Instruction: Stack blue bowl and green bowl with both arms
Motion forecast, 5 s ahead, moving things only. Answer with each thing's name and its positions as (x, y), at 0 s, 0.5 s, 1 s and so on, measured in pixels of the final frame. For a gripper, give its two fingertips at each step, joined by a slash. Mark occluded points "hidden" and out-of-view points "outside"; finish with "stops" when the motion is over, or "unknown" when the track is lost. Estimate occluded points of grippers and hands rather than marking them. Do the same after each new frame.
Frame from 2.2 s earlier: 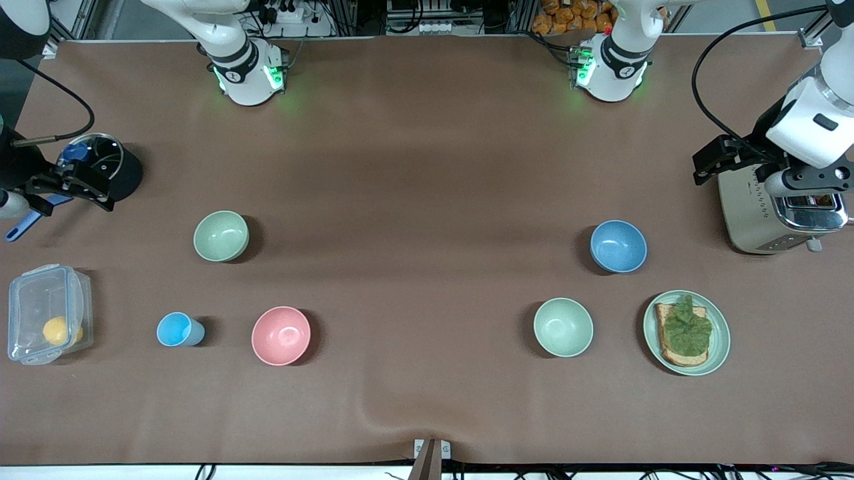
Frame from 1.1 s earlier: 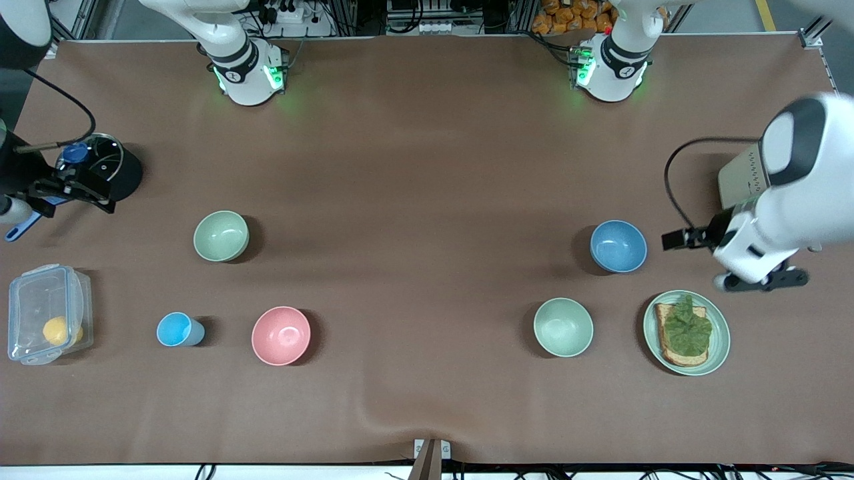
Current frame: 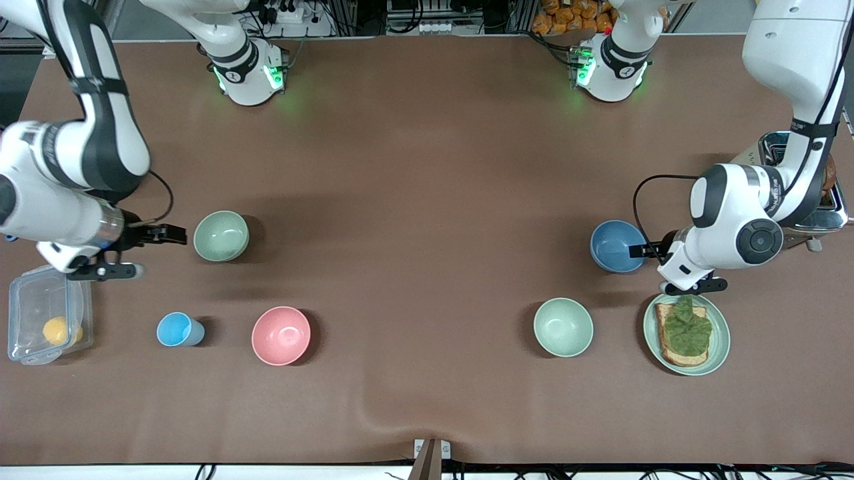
green bowl: (222, 236) (222, 236) (225, 235) (239, 235) (257, 239) (317, 235) (377, 233) (419, 235) (432, 238) stops
blue bowl: (618, 247) (618, 247) (618, 247) (618, 249) (619, 254) (624, 263) (629, 269) (618, 269) (582, 262) (544, 251) (512, 242)
robot's left gripper: (635, 252)/(669, 248) (635, 252)/(664, 249) (635, 252)/(659, 249) (634, 253)/(653, 251) (640, 254)/(643, 254) (643, 258)/(646, 258) (658, 267)/(660, 267) (648, 269)/(651, 269) (604, 257)/(606, 257) (570, 245)/(573, 244) (538, 235)/(541, 234)
robot's right gripper: (144, 242)/(184, 240) (172, 248)/(207, 243) (196, 249)/(219, 246) (209, 246)/(211, 246) (233, 242)/(235, 242) (292, 235)/(295, 235) (353, 224)/(355, 225) (403, 225)/(405, 226) (410, 229)/(412, 229) (403, 230)/(418, 238) (369, 224)/(395, 247)

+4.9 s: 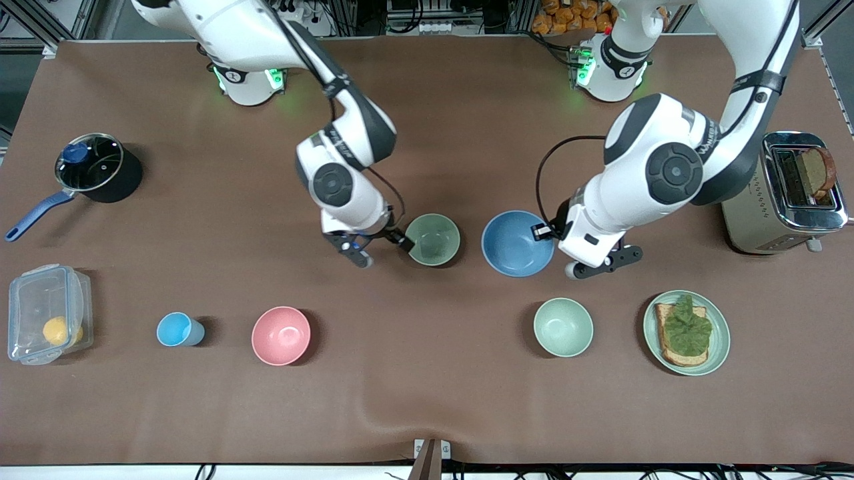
blue bowl: (518, 244) (491, 237) (473, 235) (455, 236) (441, 231) (429, 229) (428, 232) (430, 235) stops
robot's left gripper: (544, 236)/(546, 235) (516, 226)/(518, 225) (497, 224)/(499, 223) (479, 225)/(481, 224) (464, 220)/(466, 220) (450, 219)/(452, 218) (448, 223)/(450, 222) (450, 225)/(452, 225) (452, 229)/(455, 228) (437, 240)/(462, 229) (484, 238)/(520, 221)
robot's right gripper: (379, 223)/(405, 245) (378, 226)/(397, 255) (381, 239)/(394, 269) (390, 241)/(400, 272) (395, 240)/(405, 271) (396, 241)/(406, 271) (397, 241)/(406, 271) (397, 241)/(406, 271) (396, 241)/(406, 271) (396, 240)/(406, 271) (351, 225)/(367, 257)

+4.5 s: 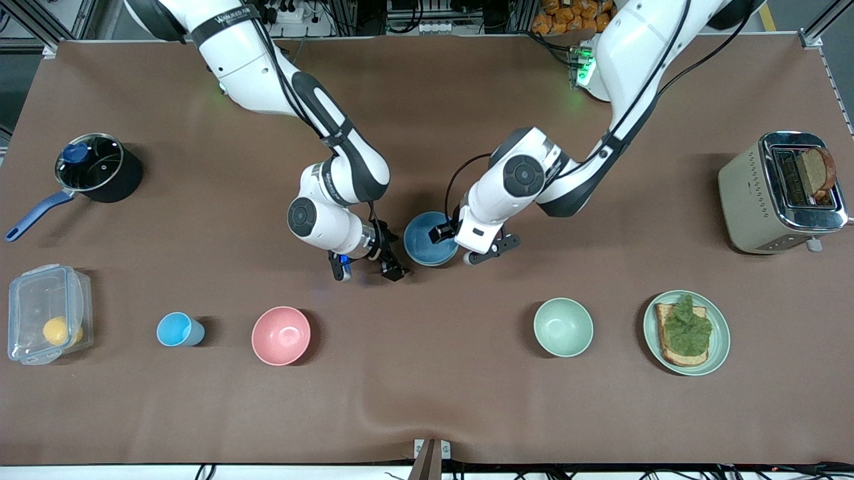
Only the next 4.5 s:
robot's left gripper: (437, 240)/(462, 229) (485, 238)/(520, 220) (574, 220)/(614, 196) (671, 197)/(724, 184) (731, 170)/(789, 168) (722, 155)/(779, 155) (721, 152)/(778, 153) (713, 151)/(770, 152) stops
robot's right gripper: (396, 240)/(406, 270) (351, 225)/(366, 257) (272, 214)/(296, 244) (173, 216)/(207, 239) (86, 201)/(129, 216) (65, 194)/(114, 207) (57, 208)/(106, 219) (65, 210)/(111, 218) (71, 203)/(118, 210) (66, 202)/(113, 211)

